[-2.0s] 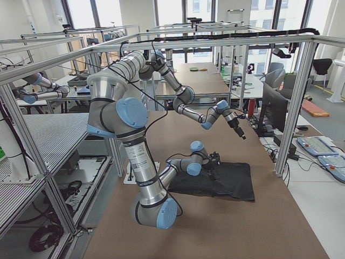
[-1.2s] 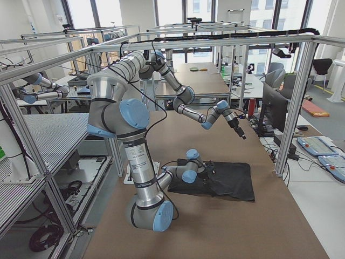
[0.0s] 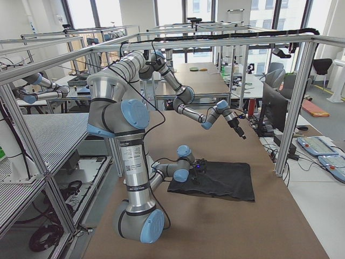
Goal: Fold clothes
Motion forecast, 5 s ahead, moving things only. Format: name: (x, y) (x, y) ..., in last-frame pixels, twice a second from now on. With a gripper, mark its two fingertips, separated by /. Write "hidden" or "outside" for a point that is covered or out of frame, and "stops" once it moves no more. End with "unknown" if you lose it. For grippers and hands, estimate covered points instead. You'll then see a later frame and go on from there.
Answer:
black garment: (213, 180) (213, 180) (214, 180) (214, 179) (215, 179) (216, 179) (218, 179) (219, 180) stops
left gripper: (197, 185)/(194, 183) (184, 189)/(182, 187) (176, 191)/(174, 189) (177, 189)/(175, 187) (178, 187)/(177, 186) (180, 185)/(179, 184) (184, 184)/(182, 182) (186, 182)/(185, 181) stops
right gripper: (244, 139)/(245, 138) (245, 139)/(247, 137) (245, 138)/(247, 137) (245, 138)/(247, 137) (245, 139)/(247, 137) (243, 139)/(246, 138) (237, 141)/(242, 141) (225, 144)/(231, 144) (202, 150)/(208, 149) (187, 153)/(193, 153) (184, 155)/(189, 155)

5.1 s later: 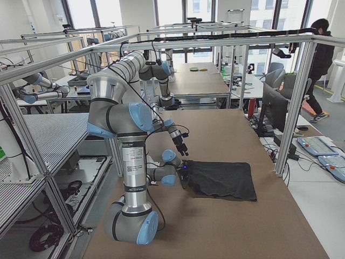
black garment: (220, 180) (220, 180) (220, 180) (220, 180) (220, 180) (212, 177) (205, 175) (209, 175) (211, 175) (213, 176) (215, 176)
left gripper: (187, 181)/(185, 180) (187, 181)/(185, 180) (187, 181)/(185, 180) (186, 181)/(185, 180) (186, 181)/(185, 180) (181, 177)/(180, 176) (176, 174)/(175, 172) (186, 169)/(185, 168) (195, 170)/(194, 169) (203, 172)/(202, 171) (212, 174)/(211, 173)
right gripper: (183, 155)/(188, 155) (181, 157)/(185, 156) (179, 158)/(183, 157) (178, 158)/(181, 157) (178, 157)/(180, 157) (176, 150)/(178, 149) (175, 142)/(177, 142) (183, 139)/(185, 139) (192, 141)/(194, 140) (201, 144)/(202, 143) (209, 146)/(211, 146)

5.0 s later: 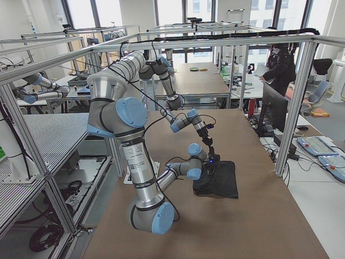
left gripper: (212, 174)/(211, 173) (216, 175)/(213, 175) (220, 177)/(216, 177) (221, 178)/(216, 177) (219, 177)/(214, 176) (227, 181)/(221, 180) (234, 185)/(229, 184) (248, 200)/(242, 199) (274, 232)/(268, 232) (295, 258)/(288, 258) outside
right gripper: (209, 146)/(211, 146) (213, 146)/(216, 145) (216, 145)/(221, 144) (218, 142)/(224, 142) (220, 136)/(227, 136) (220, 135)/(227, 135) (220, 134)/(227, 134) (222, 131)/(227, 131) (225, 123)/(228, 123) (227, 116)/(228, 115) (223, 113)/(224, 112)

